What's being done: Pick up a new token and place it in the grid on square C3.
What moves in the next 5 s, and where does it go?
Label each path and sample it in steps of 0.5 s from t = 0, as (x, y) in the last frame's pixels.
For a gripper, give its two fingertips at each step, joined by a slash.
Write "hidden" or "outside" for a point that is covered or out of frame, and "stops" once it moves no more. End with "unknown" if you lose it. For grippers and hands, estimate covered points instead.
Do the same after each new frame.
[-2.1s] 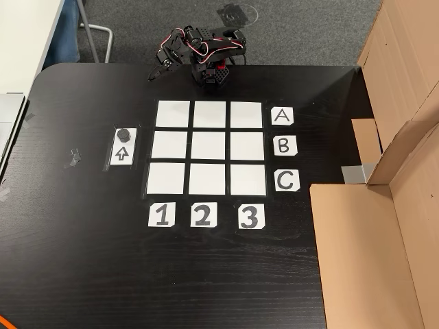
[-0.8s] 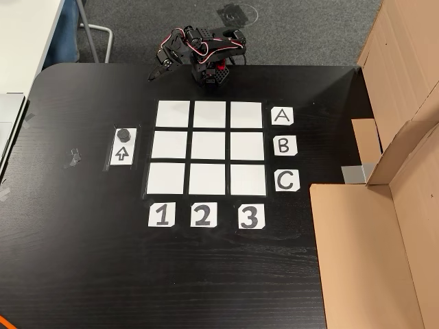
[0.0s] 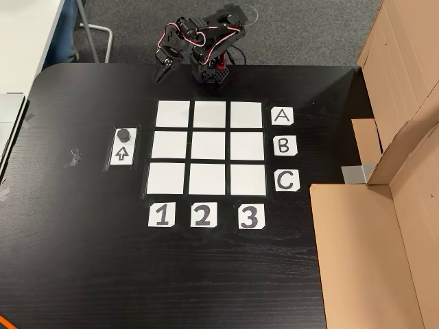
gripper: (155, 83)/(155, 83) (156, 77)/(144, 79) (136, 79)/(116, 80) (123, 92)/(102, 94) (121, 102)/(95, 107) (123, 116)/(96, 123) (129, 127)/(102, 135) (132, 129)/(104, 138) (130, 126)/(101, 134) (131, 128)/(102, 136) (132, 129)/(103, 138)

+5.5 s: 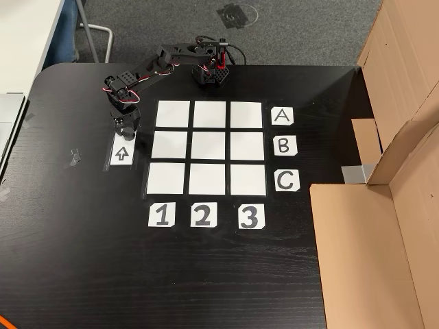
dark gray octagonal token: (128, 134) (128, 134) (131, 130) (167, 132) (211, 125) (239, 130) (253, 146) (251, 165) (247, 175) (252, 177) (254, 178)
gripper: (133, 131)/(125, 134) (133, 131)/(125, 134) (135, 129)/(126, 132) (166, 130)/(159, 135) (213, 122)/(210, 128) (236, 130)/(236, 136) (251, 147)/(251, 153) (246, 166)/(245, 172) (243, 176)/(242, 182) (248, 177)/(247, 183) (251, 177)/(251, 183)

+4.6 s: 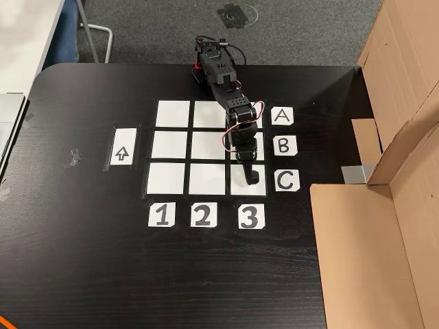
dark gray octagonal token: (253, 178) (254, 178) (254, 196) stops
gripper: (249, 177)/(249, 183) (251, 177)/(250, 184) (250, 173)/(250, 193) (236, 163)/(231, 180) (210, 140)/(198, 151) (171, 111)/(155, 110) (147, 88)/(137, 83) (143, 73)/(143, 73) stops

